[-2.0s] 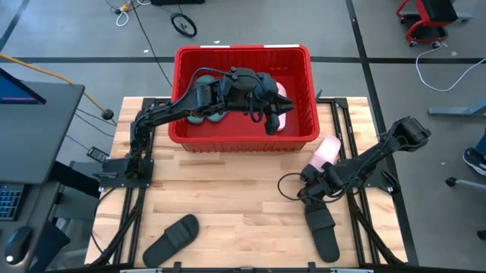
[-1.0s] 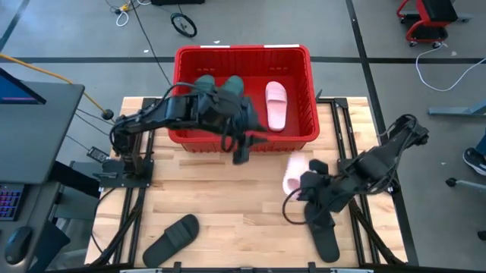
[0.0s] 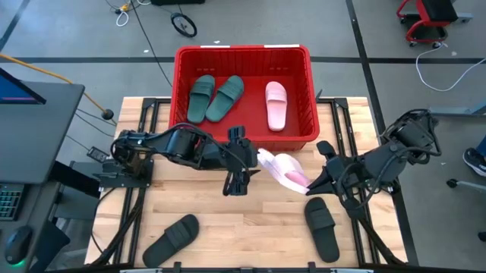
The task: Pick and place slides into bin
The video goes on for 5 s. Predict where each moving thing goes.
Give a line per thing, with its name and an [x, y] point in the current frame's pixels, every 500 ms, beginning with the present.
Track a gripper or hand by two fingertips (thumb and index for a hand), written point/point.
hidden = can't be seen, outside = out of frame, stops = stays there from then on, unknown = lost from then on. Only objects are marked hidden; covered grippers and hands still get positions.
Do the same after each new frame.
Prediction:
pink slide: [285, 171] [285, 174] [283, 173] [271, 144] [259, 115] [249, 92] [248, 92] [251, 96] [257, 101] stops
robot's left gripper: [259, 154]/[260, 171] [263, 158]/[264, 173] [264, 167]/[264, 172] [246, 153]/[248, 157] [235, 105]/[239, 107] [241, 104]/[244, 105] [241, 102]/[246, 104] [245, 100]/[252, 101] [260, 97]/[266, 98] [261, 94]/[266, 95] [255, 86]/[256, 91]
robot's right gripper: [306, 193]/[306, 193] [305, 194]/[305, 193] [303, 191]/[302, 186] [302, 183]/[299, 168] [298, 182]/[296, 169] [290, 190]/[289, 178] [291, 189]/[291, 177] [294, 189]/[294, 179] [294, 189]/[294, 179] [296, 192]/[296, 182] [297, 185]/[297, 175]

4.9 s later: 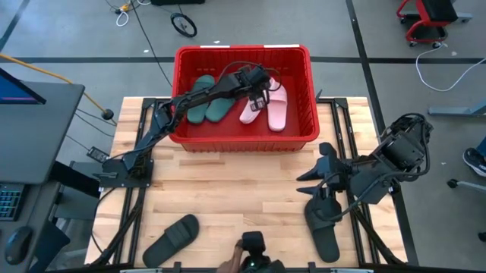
hand on the left: [242, 262]/[241, 241] [243, 259]/[245, 237] [242, 250]/[240, 231] [242, 247]/[239, 230] [240, 251]/[236, 236] [240, 252]/[236, 237] [234, 246]/[229, 230] [238, 260]/[232, 248] [243, 271]/[235, 262] outside outside
robot's left gripper: [257, 86]/[259, 91] [256, 90]/[256, 98] [257, 83]/[258, 92] [254, 88]/[254, 89] [251, 87]/[251, 87] [245, 89]/[245, 90] [246, 85]/[247, 88] [250, 88]/[253, 95] [255, 75]/[261, 84] [248, 77]/[256, 86] [249, 80]/[256, 89]
robot's right gripper: [297, 190]/[297, 180] [295, 173]/[297, 164] [293, 168]/[296, 159] [293, 168]/[296, 159] [293, 168]/[296, 160] [293, 168]/[296, 160] [293, 168]/[296, 160] [299, 198]/[301, 190] [328, 239]/[327, 231] [328, 234]/[326, 223] [323, 223]/[322, 214]

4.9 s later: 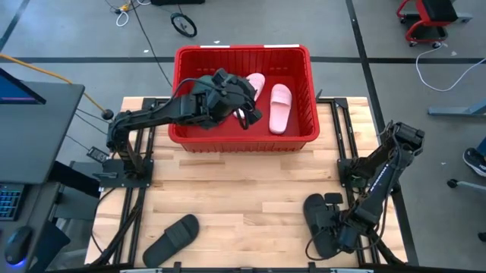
black slide: [320, 225] [312, 209] [311, 195] [308, 180] [300, 158] [279, 114] [272, 112] [271, 120] [270, 127] [265, 136] [264, 137]
robot's left gripper: [249, 80]/[256, 89] [247, 77]/[255, 85] [247, 76]/[254, 84] [250, 70]/[258, 78] [240, 60]/[247, 68] [230, 51]/[238, 58] [220, 45]/[228, 52] [210, 33]/[220, 42] [201, 27]/[212, 35] [200, 26]/[213, 36] [212, 57]/[223, 67]
robot's right gripper: [324, 227]/[323, 217] [316, 208]/[316, 201] [317, 186]/[317, 185] [309, 199]/[309, 198] [310, 141]/[310, 141] [279, 101]/[279, 101] [270, 105]/[270, 105] [274, 109]/[273, 109] [263, 129]/[262, 128] [270, 132]/[265, 126] [275, 104]/[274, 96]

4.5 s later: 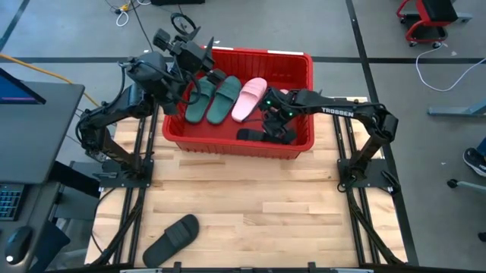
black slide: [172, 240] [172, 240] [172, 240] [172, 240] [172, 240] [172, 240] [173, 239] [189, 233] [215, 224] [230, 141] [229, 90]
robot's left gripper: [200, 26]/[213, 36] [212, 57]/[223, 67] [219, 157]/[224, 165] [207, 227]/[215, 230] [169, 255]/[178, 257] [166, 251]/[175, 253] [176, 248]/[184, 250] [187, 245]/[188, 245] [219, 235]/[219, 236] [230, 146]/[230, 147] [230, 102]/[230, 102]
robot's right gripper: [270, 132]/[265, 126] [275, 104]/[274, 96] [288, 140]/[287, 133] [282, 160]/[281, 152] [283, 177]/[282, 170] [290, 199]/[286, 191] [291, 202]/[287, 194] [287, 197]/[285, 188] [282, 186]/[281, 177] [283, 163]/[285, 155] [303, 133]/[308, 126]

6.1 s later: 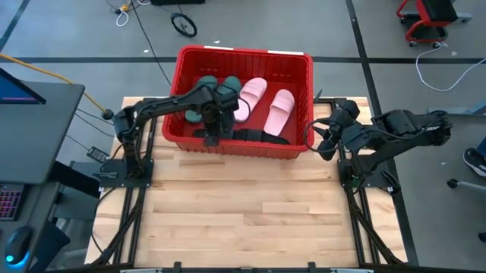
robot's left gripper: [217, 131]/[216, 137] [231, 104]/[233, 113] [175, 94]/[181, 102] [180, 134]/[179, 143] [184, 141]/[183, 149] [181, 142]/[179, 150] [182, 142]/[180, 150] [183, 144]/[182, 153] [183, 143]/[182, 152] [182, 143]/[182, 152] [185, 145]/[186, 155]
robot's right gripper: [312, 128]/[316, 121] [312, 128]/[316, 122] [326, 122]/[330, 116] [318, 138]/[320, 132] [321, 140]/[321, 134] [312, 148]/[313, 142] [309, 157]/[309, 151] stops

